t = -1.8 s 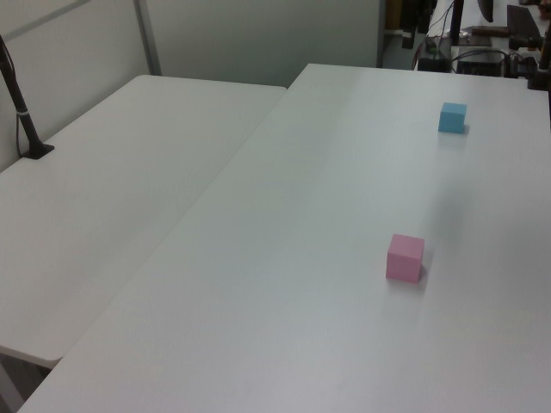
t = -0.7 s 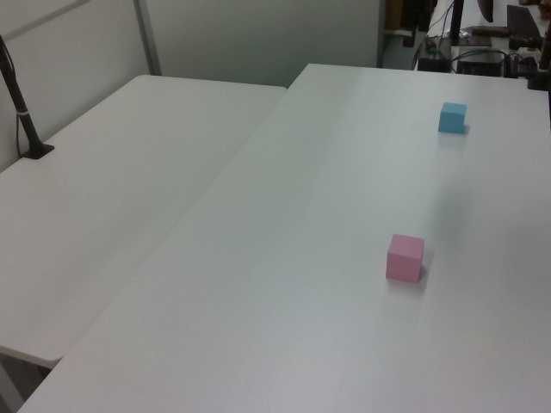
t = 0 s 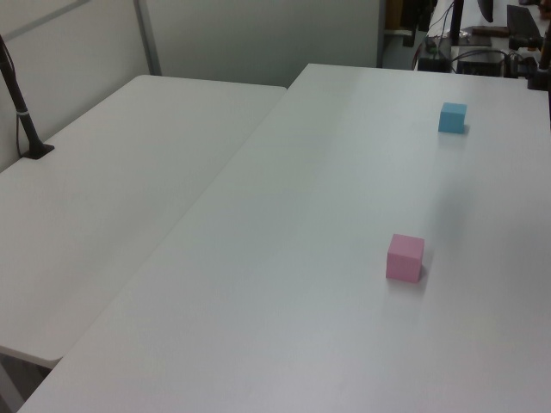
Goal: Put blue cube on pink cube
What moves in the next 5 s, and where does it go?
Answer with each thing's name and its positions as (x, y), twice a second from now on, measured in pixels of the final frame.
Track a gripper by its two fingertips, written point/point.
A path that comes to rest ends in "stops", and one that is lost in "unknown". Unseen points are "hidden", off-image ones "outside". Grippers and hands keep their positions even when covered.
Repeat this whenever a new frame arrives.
gripper: (423, 32)/(409, 47) (423, 32)/(409, 47) (423, 33)/(409, 48) (424, 33)/(410, 49) (453, 15)/(446, 32) (477, 51)/(474, 61) (470, 76)/(465, 90) (464, 91)/(458, 105) (461, 101)/(456, 116) (455, 112)/(451, 124) (455, 107)/(452, 116)

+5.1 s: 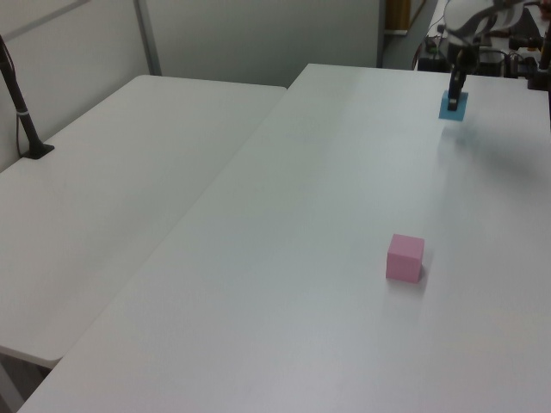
blue cube: (454, 106) (461, 67) (439, 55) (421, 73) (413, 99) (412, 136) (409, 179) (407, 209) (406, 223) (405, 229) (405, 229)
gripper: (456, 103)/(453, 111) (463, 65)/(461, 70) (441, 53)/(436, 57) (426, 67)/(419, 74) (416, 94)/(409, 102) (420, 128)/(415, 139) (410, 171)/(405, 184) (411, 207)/(406, 222) (408, 213)/(404, 229) (407, 220)/(403, 236) (409, 214)/(403, 239)

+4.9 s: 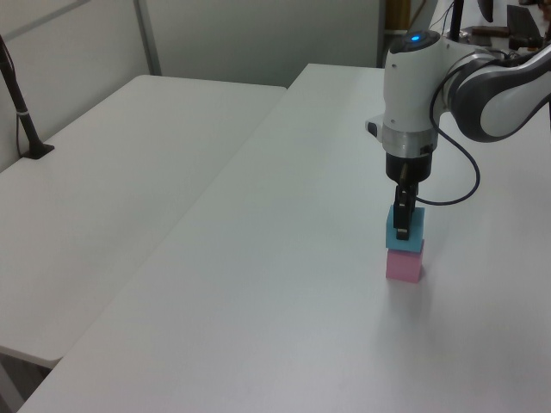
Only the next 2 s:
gripper: (408, 218)/(403, 238) (410, 209)/(403, 239) (412, 172)/(401, 200) (420, 78)/(409, 96) (433, 28)/(426, 43)

